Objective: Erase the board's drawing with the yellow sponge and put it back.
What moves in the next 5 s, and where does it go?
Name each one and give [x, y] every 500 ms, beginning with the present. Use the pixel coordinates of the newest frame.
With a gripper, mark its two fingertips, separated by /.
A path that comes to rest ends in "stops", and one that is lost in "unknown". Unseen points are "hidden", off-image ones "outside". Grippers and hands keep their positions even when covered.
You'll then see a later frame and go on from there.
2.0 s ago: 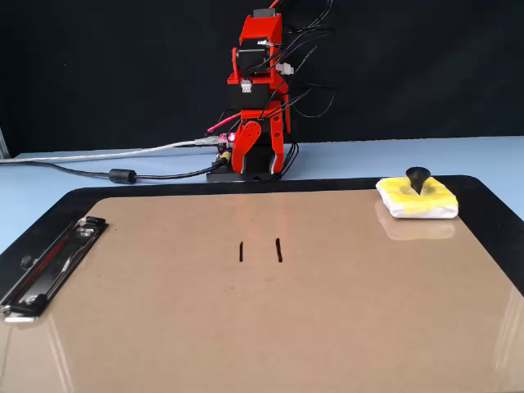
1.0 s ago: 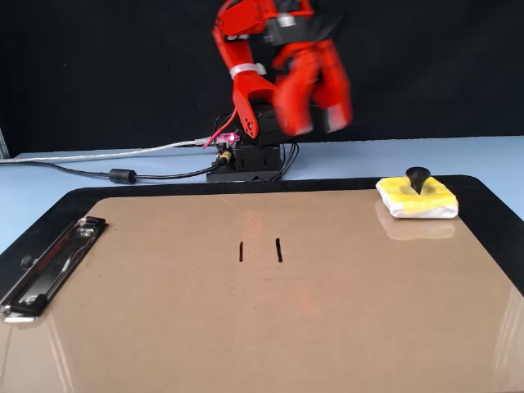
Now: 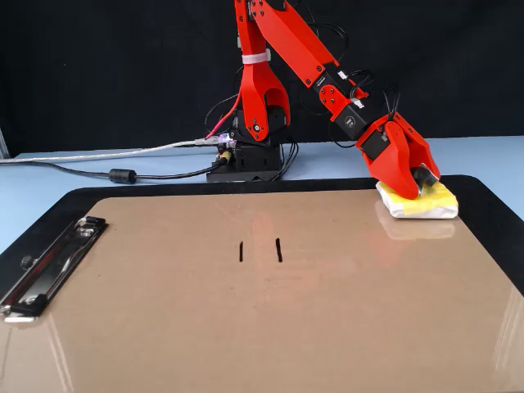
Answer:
yellow sponge with black knob: [418, 196] [416, 191] [369, 167] [272, 196] [259, 236] [256, 242] [255, 225] [243, 237] [232, 248] [263, 213] [274, 207]
red robot gripper: [415, 197]/[435, 182] [416, 190]/[431, 177] [363, 163]/[385, 156] [256, 192]/[285, 191] [242, 233]/[270, 232] [239, 238]/[267, 237] [238, 221]/[264, 221] [224, 232]/[251, 233] [212, 244]/[239, 245] [247, 211]/[274, 210] [259, 205]/[287, 203]

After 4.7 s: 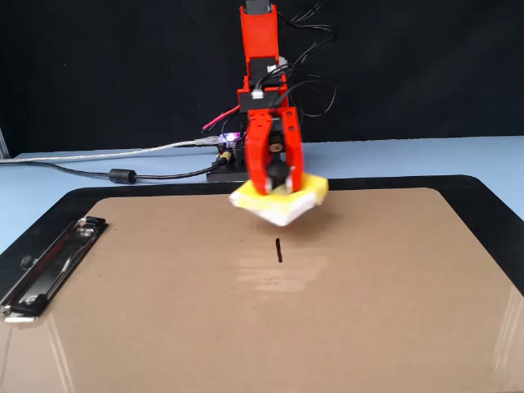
yellow sponge with black knob: [279, 195] [271, 214] [263, 234] [259, 246] [272, 227] [281, 227] [281, 245] [295, 237] [338, 211] [381, 184] [410, 172]
red robot gripper: [265, 193]/[292, 191] [256, 213]/[283, 211] [246, 232]/[274, 231] [241, 244]/[270, 243] [257, 225]/[283, 224] [267, 224]/[294, 223] [267, 242]/[296, 241] [282, 235]/[309, 233] [330, 209]/[353, 203] [379, 183]/[396, 173] [386, 164]/[405, 153]

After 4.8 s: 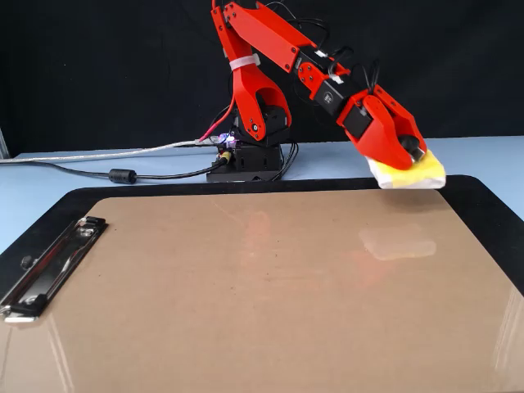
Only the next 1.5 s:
yellow sponge with black knob: [407, 168] [415, 178] [422, 188] [430, 198]
red robot gripper: [408, 168]/[423, 156] [355, 159]/[378, 150] [301, 150]/[334, 145] [248, 141]/[289, 140]

